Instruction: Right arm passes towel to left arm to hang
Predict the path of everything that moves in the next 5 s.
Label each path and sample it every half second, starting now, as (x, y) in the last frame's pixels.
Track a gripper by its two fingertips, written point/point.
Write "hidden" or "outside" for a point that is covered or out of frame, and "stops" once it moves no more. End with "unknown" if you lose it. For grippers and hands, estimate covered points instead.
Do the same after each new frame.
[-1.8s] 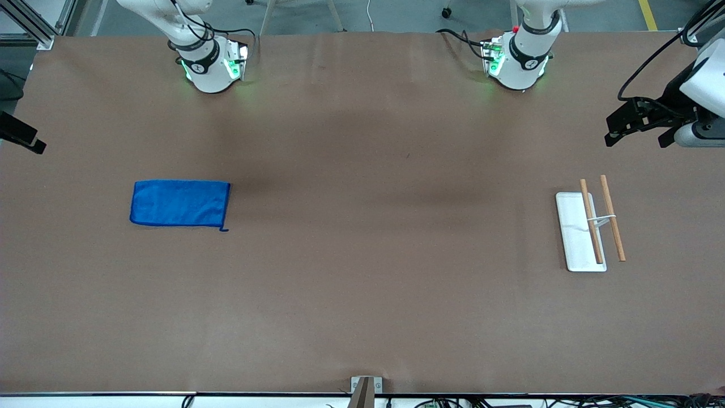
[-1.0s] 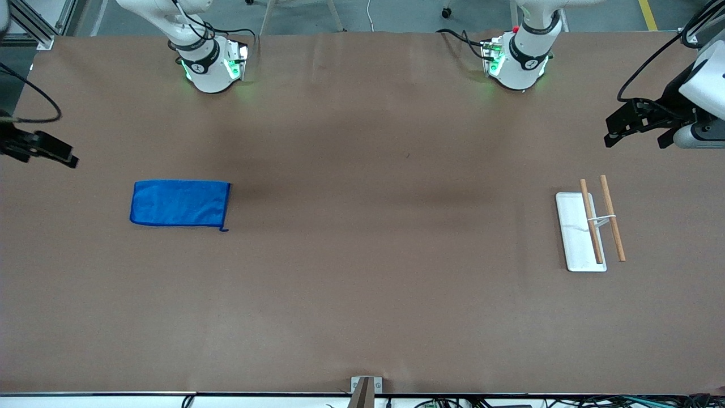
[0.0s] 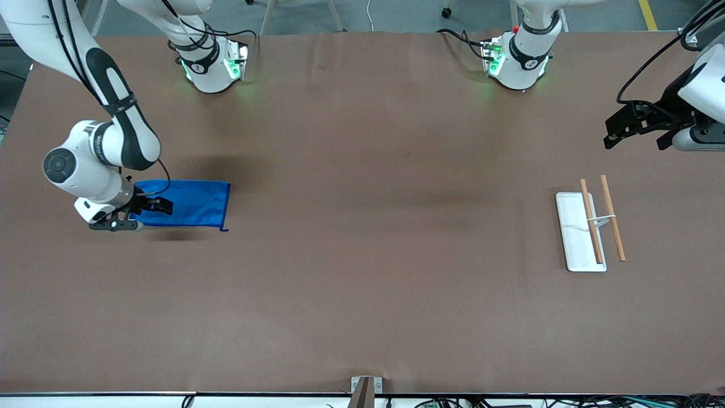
blue towel: (180, 203) (181, 203) (181, 204) (198, 203) (220, 201) (242, 199) (306, 193) (379, 181) (429, 161) (459, 143) (474, 136)
robot's left gripper: (608, 145)/(656, 146) (607, 147)/(655, 148) (607, 148)/(655, 149) (607, 148)/(655, 149) (607, 148)/(655, 149) (606, 148)/(653, 149) (596, 148)/(641, 150) (569, 144)/(608, 152) (556, 132)/(583, 151) (540, 130)/(549, 151) (545, 138)/(536, 154)
robot's right gripper: (144, 214)/(173, 213) (155, 209)/(181, 209) (162, 210)/(177, 210) (169, 210)/(170, 210) (150, 210)/(152, 210) (212, 201)/(214, 201) (305, 179)/(307, 179) (383, 177)/(384, 178) (432, 155)/(433, 156) (459, 139)/(460, 140) (478, 136)/(479, 137)

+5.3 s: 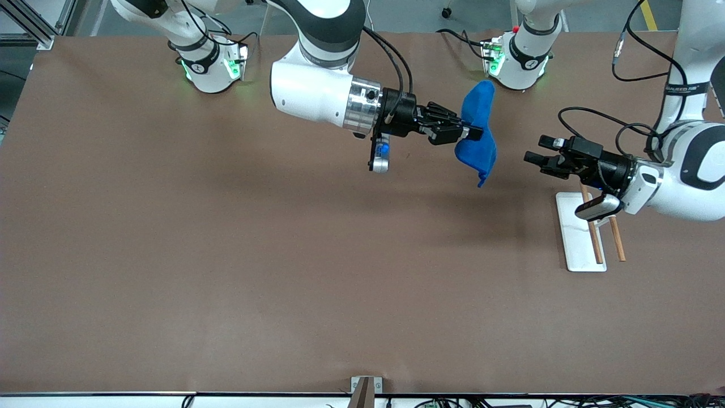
blue towel: (478, 131) (487, 119) (500, 104) (503, 103) (504, 102) (503, 103) (499, 112) (490, 159) (525, 168) (560, 177) (569, 210)
robot's left gripper: (539, 140)/(525, 154) (524, 137)/(506, 150) (509, 139)/(488, 149) (534, 133)/(507, 146) (520, 119)/(496, 132) (509, 117)/(507, 118) (510, 116)/(509, 116) (522, 128)/(521, 129) (548, 147)/(548, 148) (563, 161)/(564, 161) (599, 193)/(600, 193)
robot's right gripper: (483, 130)/(484, 131) (493, 118)/(493, 119) (510, 103)/(511, 105) (513, 102)/(513, 103) (514, 101)/(514, 102) (514, 101)/(514, 102) (504, 109)/(509, 116) (421, 135)/(443, 145) (272, 188)/(302, 199) (131, 200)/(169, 211) (30, 160)/(73, 170)

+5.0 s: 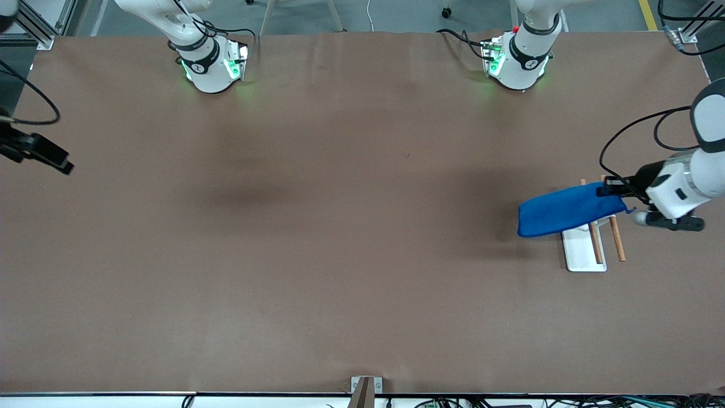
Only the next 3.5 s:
blue towel: (569, 210) (602, 217) (613, 215) (589, 218) stops
robot's left gripper: (599, 193)/(600, 193) (638, 200)/(639, 200) (659, 207)/(662, 207) (649, 222)/(668, 222) (656, 206)/(700, 211) (635, 147)/(682, 154) (623, 129)/(671, 130) (621, 132)/(670, 132)
robot's right gripper: (30, 160)/(73, 170) outside/(41, 151) outside/(36, 159) outside/(38, 160) outside/(39, 160) outside/(45, 161) stops

